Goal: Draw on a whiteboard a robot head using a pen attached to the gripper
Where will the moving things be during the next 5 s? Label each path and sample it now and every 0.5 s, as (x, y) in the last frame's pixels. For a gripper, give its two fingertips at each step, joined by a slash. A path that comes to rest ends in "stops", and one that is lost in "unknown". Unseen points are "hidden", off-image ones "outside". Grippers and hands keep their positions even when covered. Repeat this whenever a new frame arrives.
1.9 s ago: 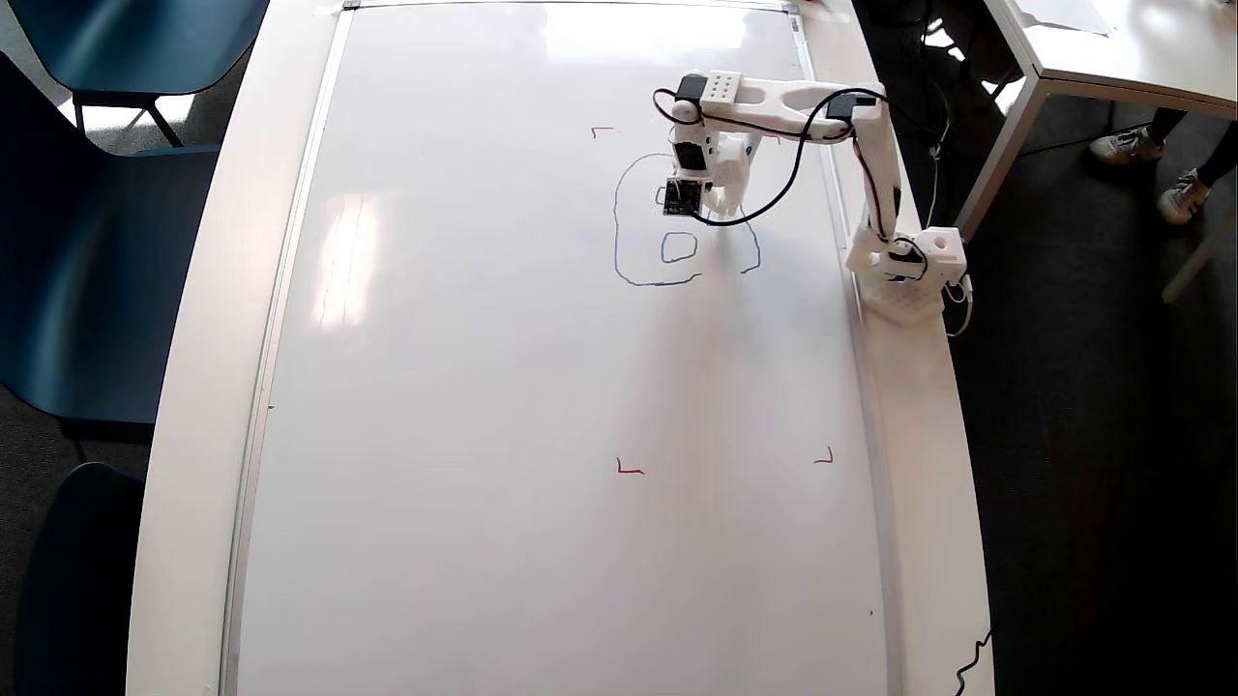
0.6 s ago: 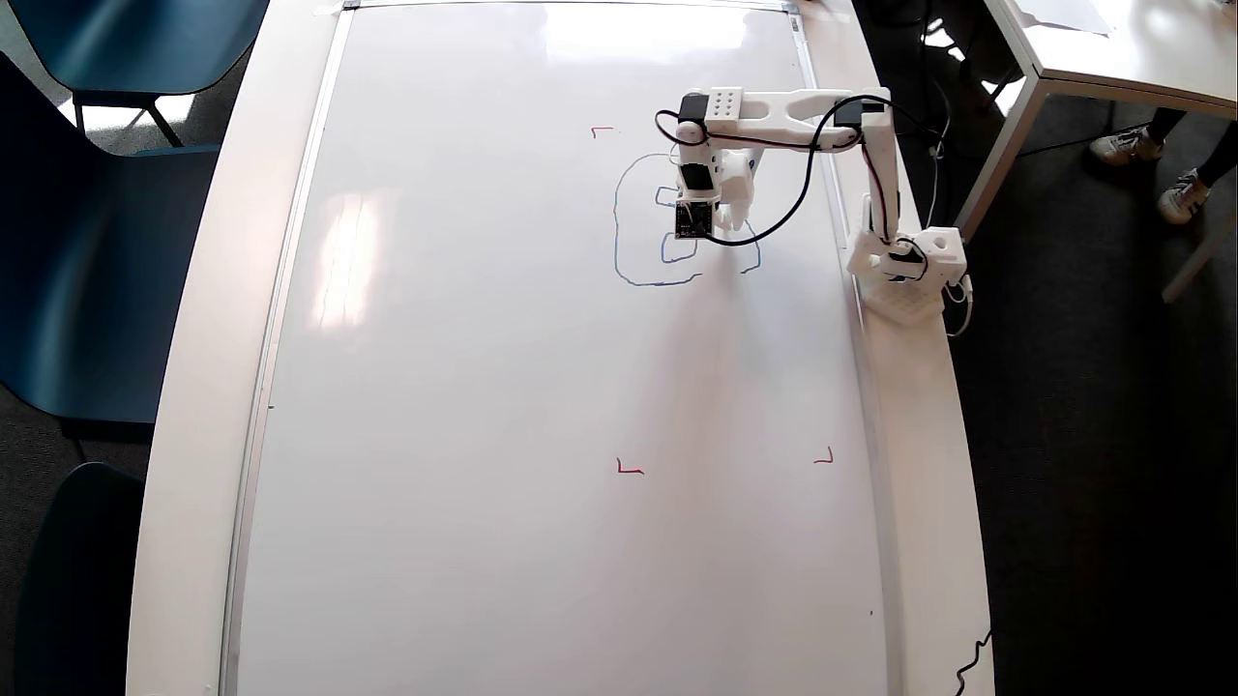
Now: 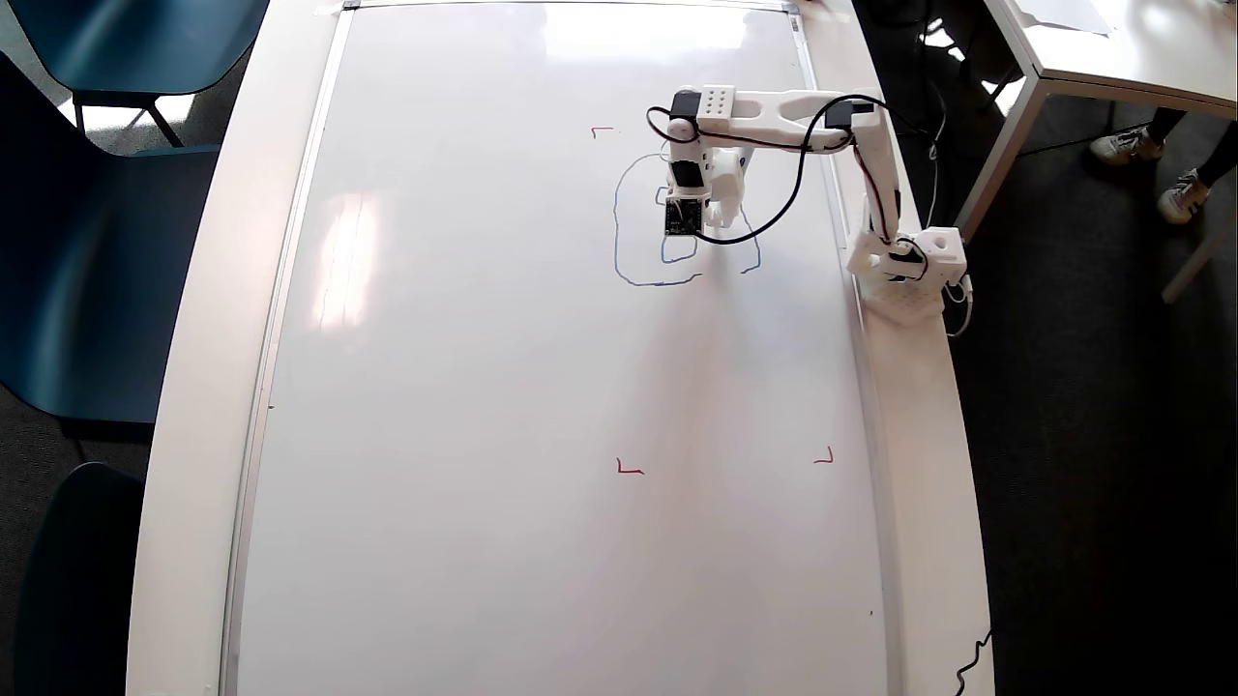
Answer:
white marker pen: (710, 201) (729, 207) (729, 201) (724, 193) (702, 158) (665, 146) (625, 171) (613, 187) (613, 200) (609, 204) (602, 205)
gripper: (703, 237)/(703, 236) (720, 240)/(720, 239) (725, 237)/(725, 236) (719, 227)/(719, 226) (712, 222)/(712, 221) (673, 188)/(673, 187) (631, 224)/(631, 223) (618, 231)/(618, 230) (621, 246)/(621, 245) (612, 249)/(612, 248) (607, 251)/(607, 250)

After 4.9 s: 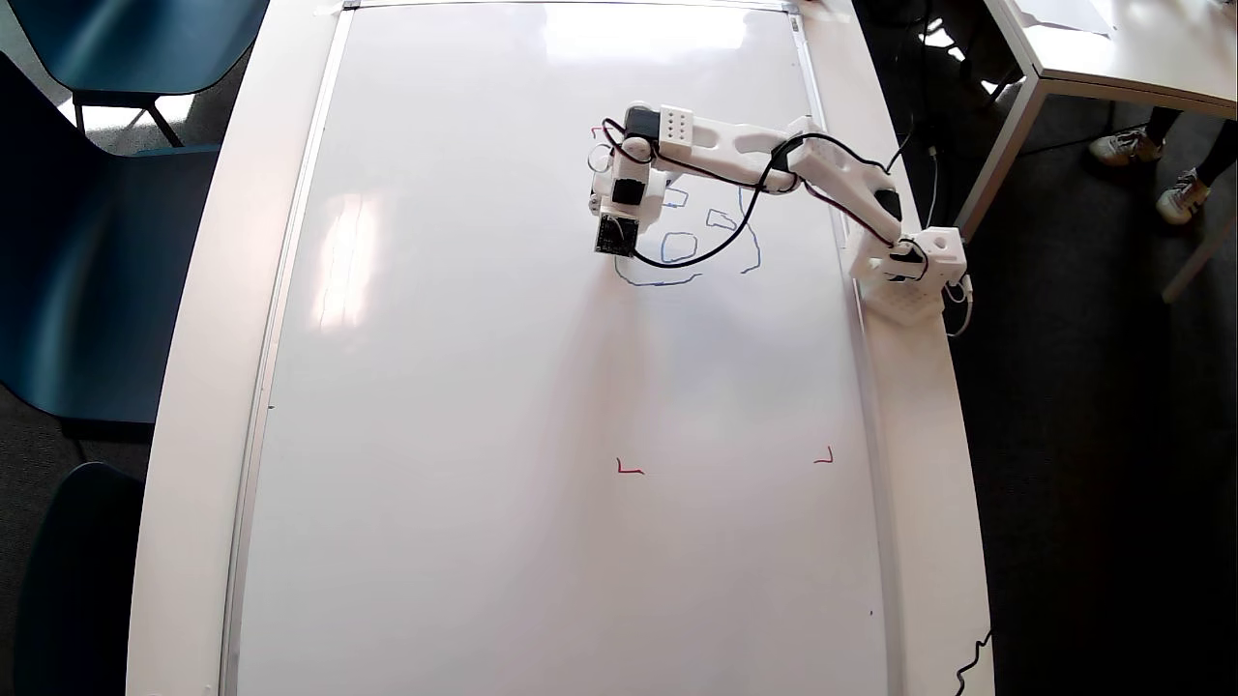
white marker pen: (604, 203) (598, 215) (598, 218) (595, 198) (600, 193) (602, 204) (609, 185) (671, 141) (789, 116) (819, 136) (793, 127)
gripper: (608, 251)/(608, 250) (601, 260)/(601, 259) (599, 266)/(598, 265) (597, 239)/(597, 238) (607, 235)/(607, 234) (607, 251)/(607, 250) (616, 245)/(616, 244) (652, 182)/(652, 181) (763, 147)/(763, 146) (809, 158)/(809, 157) (764, 148)/(764, 147)

